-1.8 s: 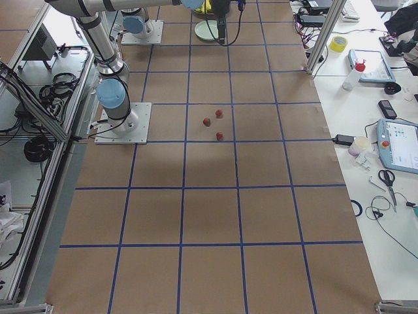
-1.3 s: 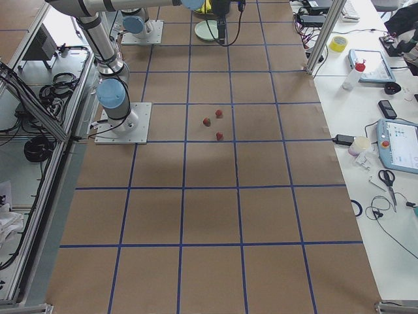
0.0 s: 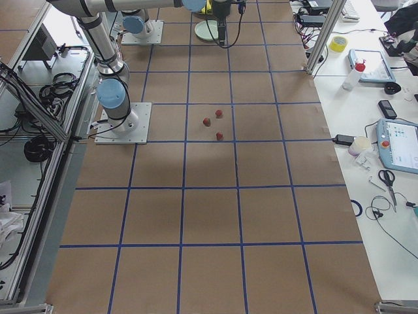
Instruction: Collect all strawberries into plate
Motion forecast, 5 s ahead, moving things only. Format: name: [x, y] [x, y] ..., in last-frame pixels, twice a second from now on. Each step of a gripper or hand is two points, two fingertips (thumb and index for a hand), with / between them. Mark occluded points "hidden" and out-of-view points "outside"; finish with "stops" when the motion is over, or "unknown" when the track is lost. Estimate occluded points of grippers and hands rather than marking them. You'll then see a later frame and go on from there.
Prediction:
red strawberry: [219, 113] [219, 113] [219, 113] [219, 113] [219, 113] [219, 113] [219, 103] [218, 89] [218, 79] [218, 72] [217, 66]
robot's right gripper: [222, 33]/[222, 46] [222, 34]/[222, 46] [221, 52]/[222, 64] [218, 87]/[219, 100] [218, 103]/[219, 116] [218, 107]/[218, 119] [219, 111]/[219, 116] [221, 90]/[220, 95] [218, 69]/[216, 73] [219, 63]/[217, 67] [221, 60]/[217, 69]

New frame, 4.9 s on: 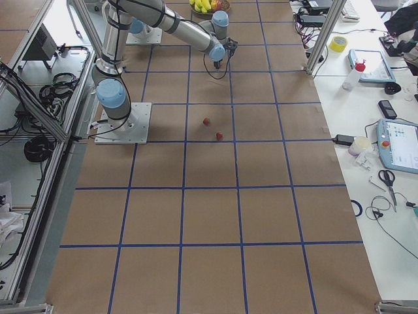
red strawberry: [206, 122] [206, 122] [206, 122] [206, 122] [206, 122] [208, 111] [209, 98] [211, 85] [213, 70] [216, 57] [218, 59]
robot's right gripper: [220, 61]/[217, 69] [224, 60]/[220, 71] [226, 77]/[222, 88] [219, 99]/[217, 111] [207, 113]/[206, 124] [206, 118]/[206, 125] [210, 116]/[209, 121] [214, 89]/[213, 92] [214, 65]/[212, 69] [217, 55]/[215, 59] [218, 55]/[216, 59]

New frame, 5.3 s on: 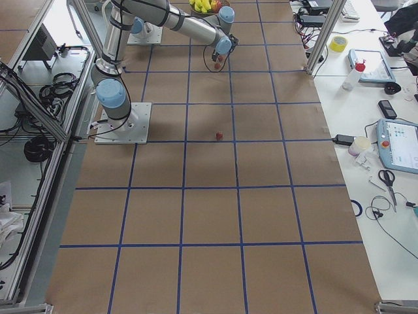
red strawberry: [219, 136] [219, 136] [219, 136] [219, 136] [219, 136] [219, 136] [219, 136] [218, 129] [215, 105] [212, 82] [210, 62]
robot's right gripper: [217, 55]/[214, 61] [219, 50]/[214, 60] [222, 56]/[218, 67] [220, 87]/[220, 100] [224, 112]/[224, 126] [227, 129]/[227, 142] [218, 132]/[218, 144] [219, 134]/[219, 139] [219, 110]/[219, 115] [213, 81]/[211, 85] [210, 58]/[207, 62]

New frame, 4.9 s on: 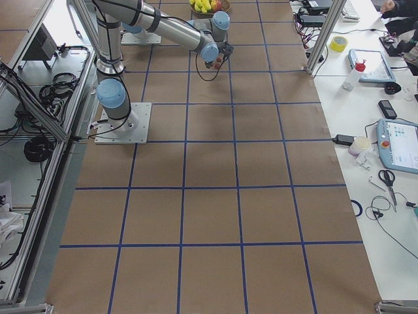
red strawberry: [209, 64] [212, 56] [215, 49] [216, 52] stops
human hand: [383, 9]/[381, 11] [375, 11]/[372, 13] [366, 12]/[363, 15] outside outside outside outside outside outside outside outside
robot's left gripper: outside outside outside outside outside outside outside/[212, 0] outside/[213, 6] [213, 13]/[216, 21] [212, 19]/[215, 28] [212, 30]/[217, 39]
robot's right gripper: [210, 63]/[208, 67] [214, 50]/[211, 54] [217, 48]/[214, 52] [217, 52]/[214, 56] [219, 46]/[212, 55] [224, 45]/[219, 56] [231, 51]/[228, 64] [228, 39]/[227, 52] [226, 30]/[227, 43] [226, 30]/[229, 42] [228, 26]/[230, 39]

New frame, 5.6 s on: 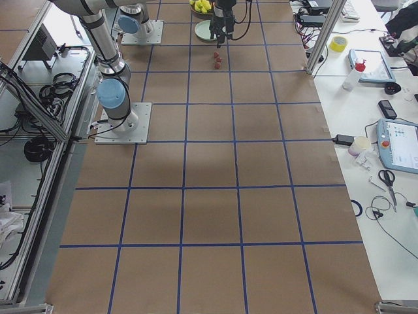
red strawberry: [216, 55] [216, 55] [216, 55] [216, 55] [217, 51] [217, 46] hidden hidden hidden hidden hidden
robot's left gripper: [212, 40]/[218, 48] [212, 47]/[219, 54] [212, 49]/[218, 56] [211, 52]/[217, 58] [213, 54]/[216, 57] [216, 48]/[218, 50] [216, 35]/[217, 38] [214, 24]/[215, 27] [210, 23]/[211, 26] [210, 19]/[213, 28] [212, 21]/[214, 31]

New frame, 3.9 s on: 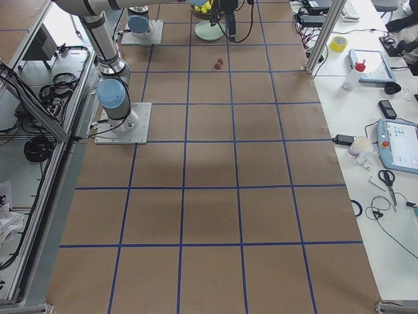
robot's left gripper: [210, 23]/[211, 26] [210, 20]/[212, 28] [211, 20]/[214, 30] [210, 27]/[217, 36] [210, 39]/[221, 45] [213, 49]/[225, 54] [215, 54]/[227, 58] [215, 58]/[226, 62] [215, 60]/[224, 63] [218, 59]/[222, 60] [218, 39]/[222, 41]

